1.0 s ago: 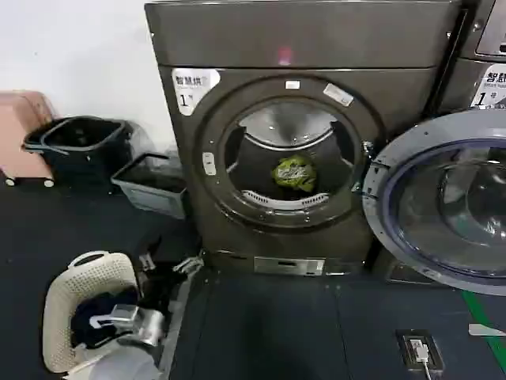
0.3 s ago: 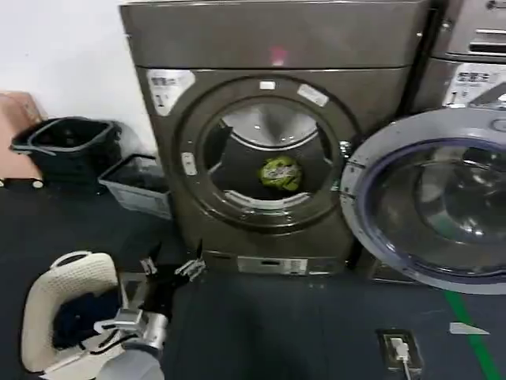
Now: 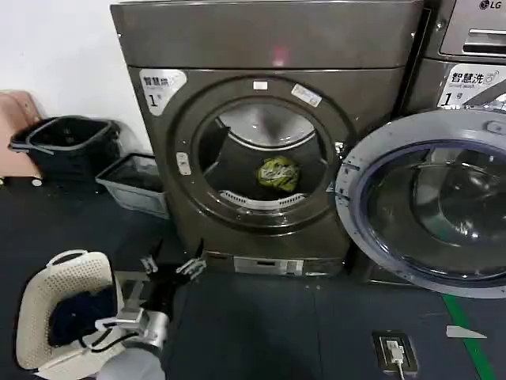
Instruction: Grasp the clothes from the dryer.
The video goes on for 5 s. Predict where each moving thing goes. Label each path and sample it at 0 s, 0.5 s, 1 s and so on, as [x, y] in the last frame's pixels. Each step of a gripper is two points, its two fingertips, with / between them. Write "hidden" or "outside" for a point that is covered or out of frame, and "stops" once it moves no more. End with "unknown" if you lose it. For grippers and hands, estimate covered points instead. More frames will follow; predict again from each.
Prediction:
yellow-green printed garment: [278, 173] [263, 174] [251, 174] [251, 179] [251, 185] [250, 195] [249, 205] [248, 217] [246, 229] [247, 234] [247, 234]
black two-finger gripper: [162, 239]/[202, 238] [164, 236]/[205, 235] [168, 233]/[208, 233] [168, 230]/[207, 230] [170, 230]/[210, 231] [173, 231]/[212, 233] [174, 232]/[213, 235] [174, 229]/[213, 234] [174, 227]/[214, 231] [183, 214]/[221, 219] [202, 201]/[236, 207]

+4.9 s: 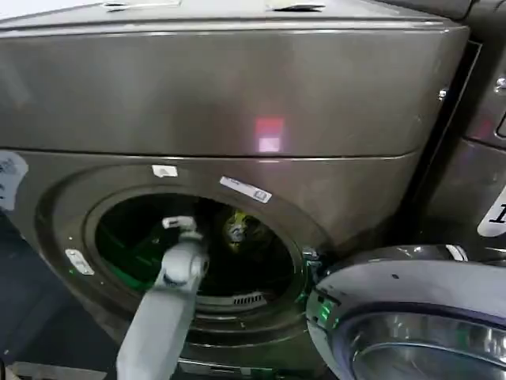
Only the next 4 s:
black two-finger gripper: [199, 201]/[234, 207] [214, 203]/[246, 209] [226, 215]/[255, 217] [235, 237]/[255, 234] [240, 243]/[250, 241] [244, 235]/[251, 233] [225, 209]/[231, 209] [210, 205]/[215, 205] [206, 207]/[211, 208]

